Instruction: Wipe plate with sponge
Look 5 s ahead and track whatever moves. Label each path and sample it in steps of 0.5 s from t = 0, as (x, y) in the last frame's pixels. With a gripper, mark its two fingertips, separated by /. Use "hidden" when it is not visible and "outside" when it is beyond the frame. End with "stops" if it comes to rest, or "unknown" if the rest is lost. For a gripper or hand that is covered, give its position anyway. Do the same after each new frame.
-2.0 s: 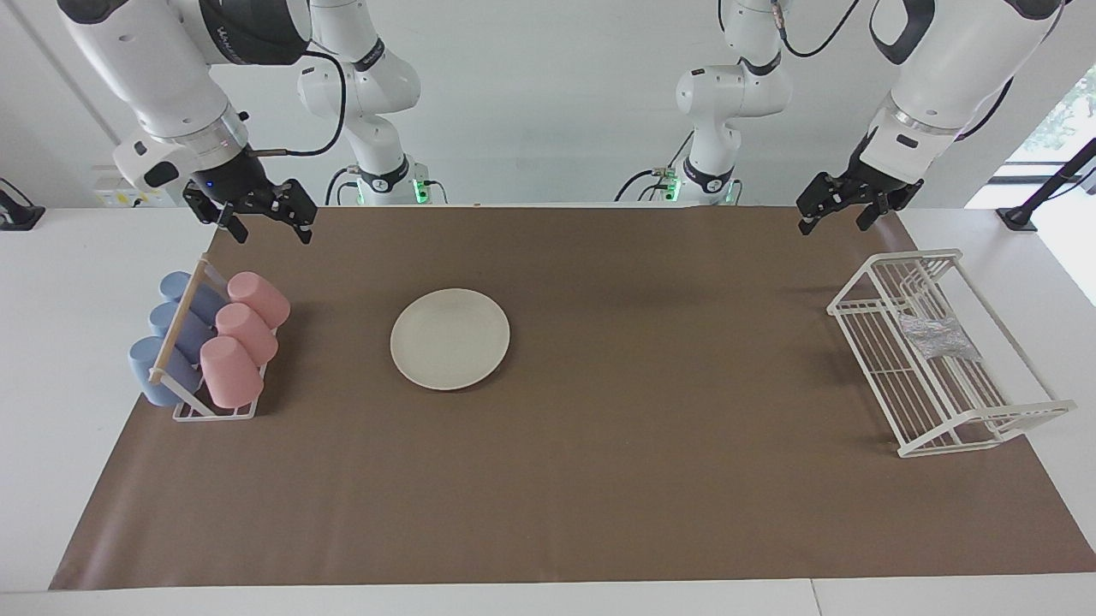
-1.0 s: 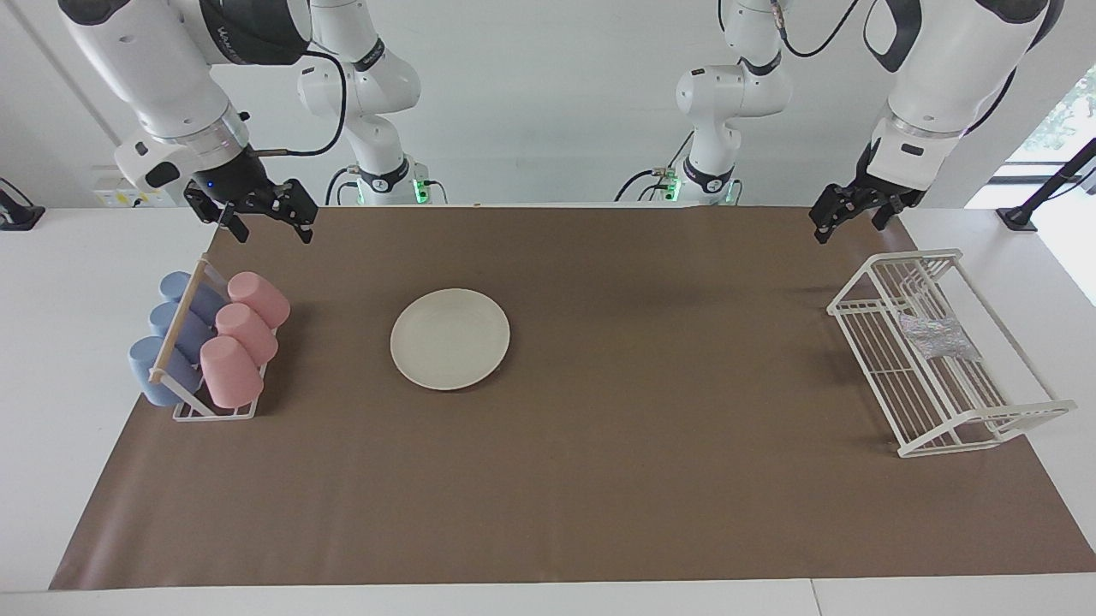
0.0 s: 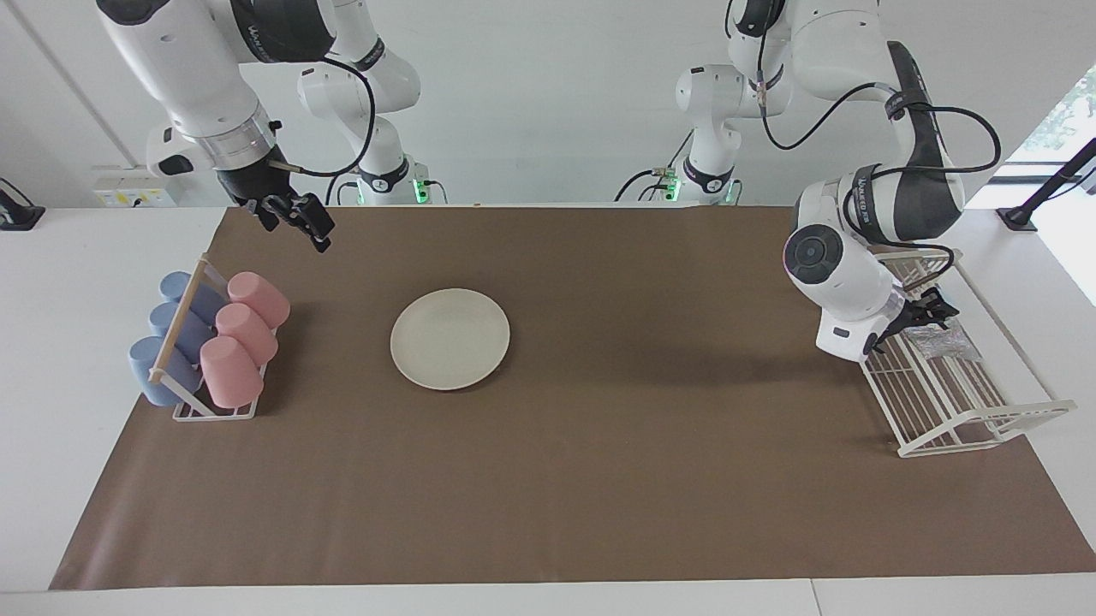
silver mesh sponge: (937, 337) (937, 337) (937, 337) (943, 338) (938, 336) (919, 328) (805, 304) (725, 269) (668, 251) (624, 241) (608, 240)
robot's left gripper: (883, 346)/(941, 323) (887, 350)/(943, 325) (900, 344)/(942, 324) (921, 335)/(924, 334) (920, 336)/(923, 335) (898, 318)/(900, 317) (801, 292)/(803, 291) (732, 257)/(734, 257) (687, 237)/(687, 238) (642, 225)/(642, 226) (628, 222)/(628, 223)
robot's right gripper: (275, 228)/(323, 248) (341, 214)/(371, 249) (387, 204)/(403, 245) (401, 202)/(410, 244) (429, 193)/(438, 234) (459, 198)/(469, 240) (488, 227)/(497, 272) (491, 226)/(500, 271) (525, 223)/(535, 267) (564, 217)/(577, 259) (584, 222)/(599, 262)

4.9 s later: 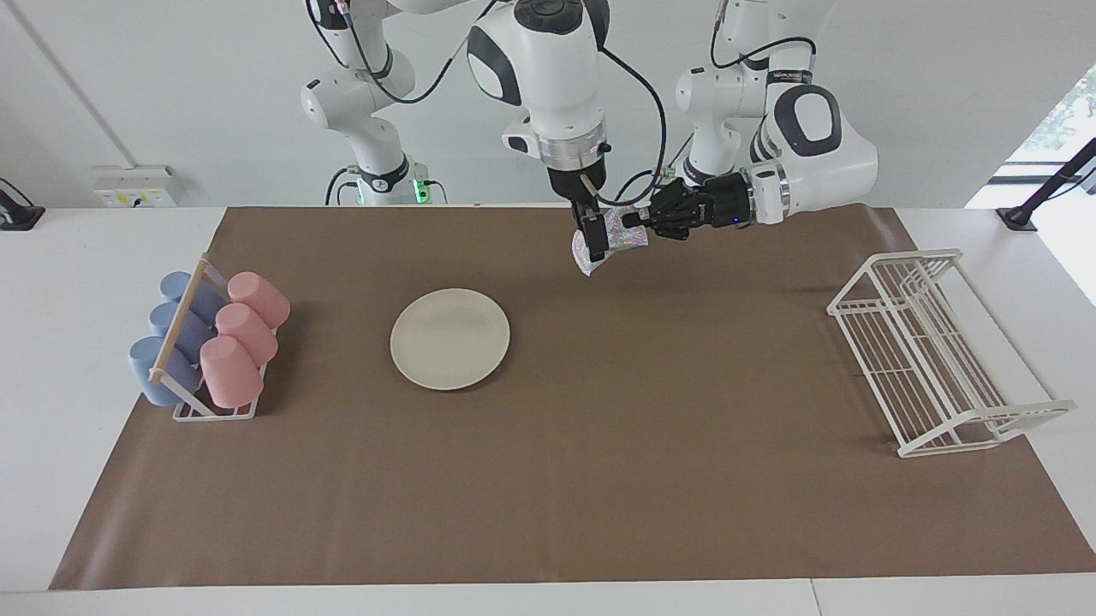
silver mesh sponge: (608, 240) (608, 240) (608, 240) (608, 239) (608, 238) (589, 251) (520, 291) (487, 315) (479, 324) (449, 335) (441, 337)
robot's left gripper: (628, 222)/(628, 223) (628, 221)/(628, 223) (628, 221)/(628, 222) (627, 220)/(628, 222) (627, 220)/(627, 221) (629, 204)/(632, 228) (650, 207)/(668, 231) (691, 219)/(725, 234) (701, 224)/(739, 237) stops
robot's right gripper: (582, 220)/(597, 260) (590, 218)/(605, 258) (592, 222)/(606, 260) (598, 236)/(607, 261) (603, 244)/(604, 249) (597, 251)/(598, 255) (515, 300)/(517, 304) (479, 324)/(481, 328) (472, 335)/(473, 338) (442, 343)/(444, 346) (424, 345)/(427, 349)

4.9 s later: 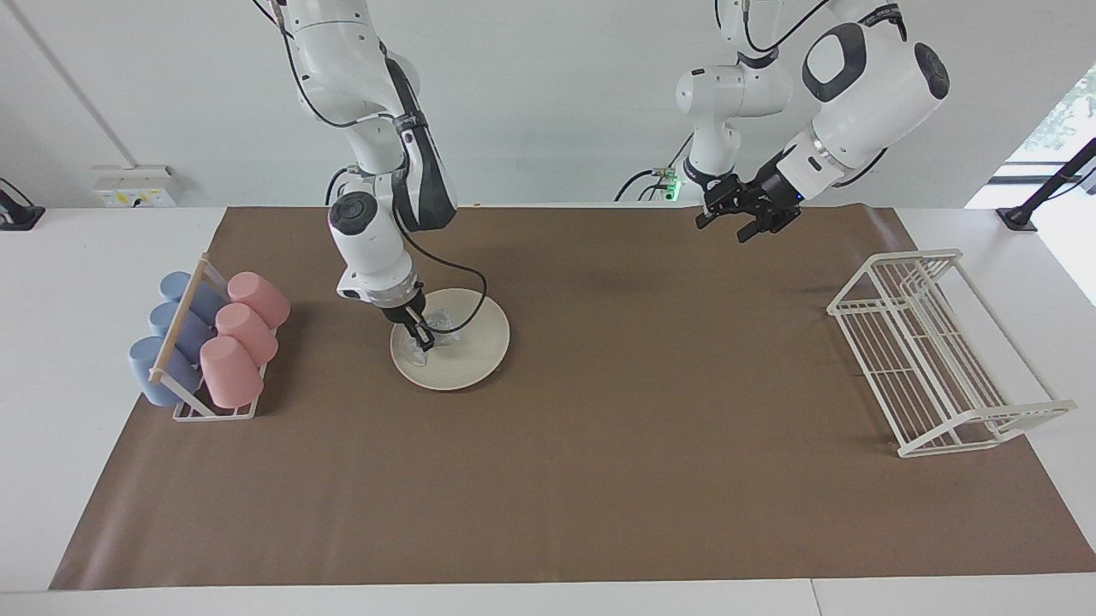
silver mesh sponge: (431, 341) (463, 328) (473, 325) (442, 338) (448, 334) (487, 321) (497, 318) (499, 308) (515, 279) (545, 254) (564, 246)
robot's left gripper: (701, 224)/(739, 237) (701, 224)/(739, 237) (701, 224)/(739, 237) (701, 224)/(739, 237) (701, 224)/(739, 237) (702, 223)/(740, 236) (707, 222)/(747, 235) (707, 222)/(747, 235) (700, 218)/(734, 233) (668, 210)/(684, 230) (649, 218)/(656, 246)
robot's right gripper: (426, 345)/(428, 349) (448, 338)/(450, 342) (477, 329)/(479, 333) (427, 347)/(429, 351) (431, 346)/(433, 350) (479, 331)/(481, 334) (491, 327)/(492, 331) (492, 324)/(493, 327) (494, 291)/(495, 296) (547, 258)/(548, 262) (558, 255)/(560, 259)

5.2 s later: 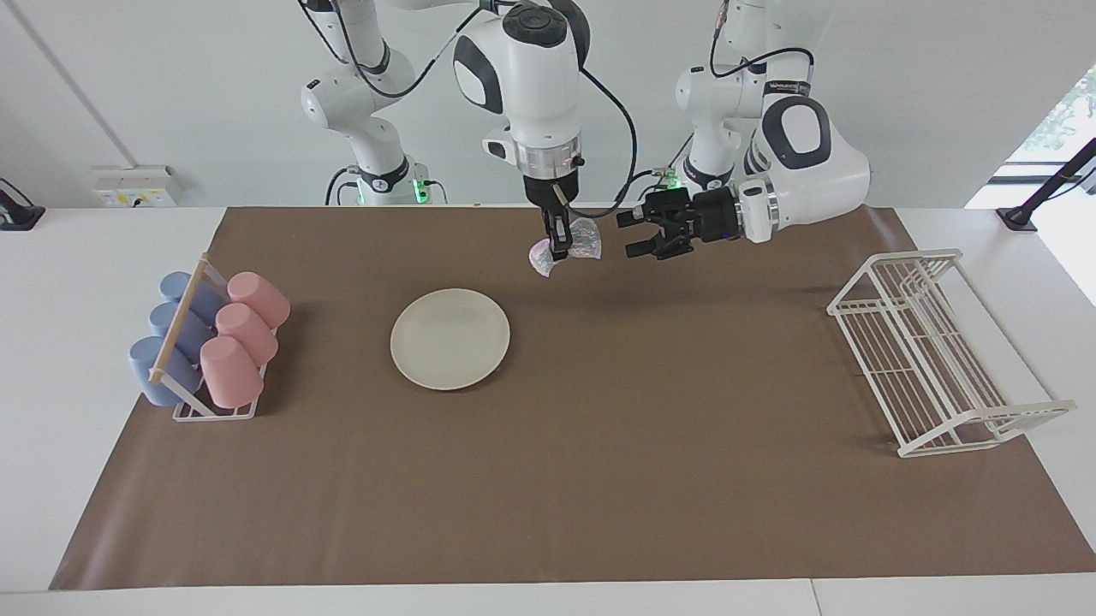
silver mesh sponge: (565, 246) (565, 248) (565, 250) (564, 249) (590, 261) (665, 274) (765, 282) (875, 289) (938, 319) (949, 330) (936, 333)
robot's left gripper: (623, 221)/(630, 250) (585, 220)/(595, 246) (579, 232)/(580, 234) (579, 232)/(580, 234) (594, 241)/(595, 243) (670, 260)/(672, 261) (763, 261)/(765, 261) (867, 264)/(871, 263) (940, 296)/(944, 294) (932, 318)/(935, 316) (911, 321)/(914, 319)
robot's right gripper: (558, 255)/(560, 259) (558, 255)/(560, 259) (558, 255)/(560, 260) (553, 251)/(559, 267) (481, 243)/(506, 278) (360, 228)/(407, 249) (257, 243)/(315, 247) (257, 244)/(316, 246) (243, 237)/(300, 242) (235, 242)/(294, 243) (227, 242)/(287, 245)

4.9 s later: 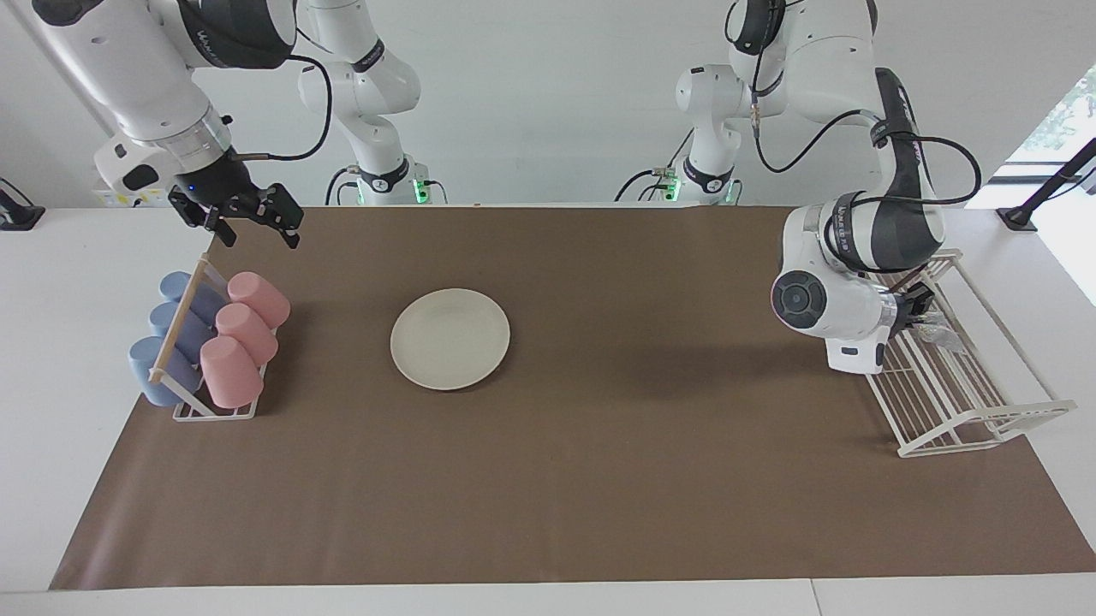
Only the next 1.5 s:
robot's left gripper: (914, 320)/(917, 318) (911, 329)/(920, 321) (890, 344)/(929, 313) (868, 334)/(912, 297)

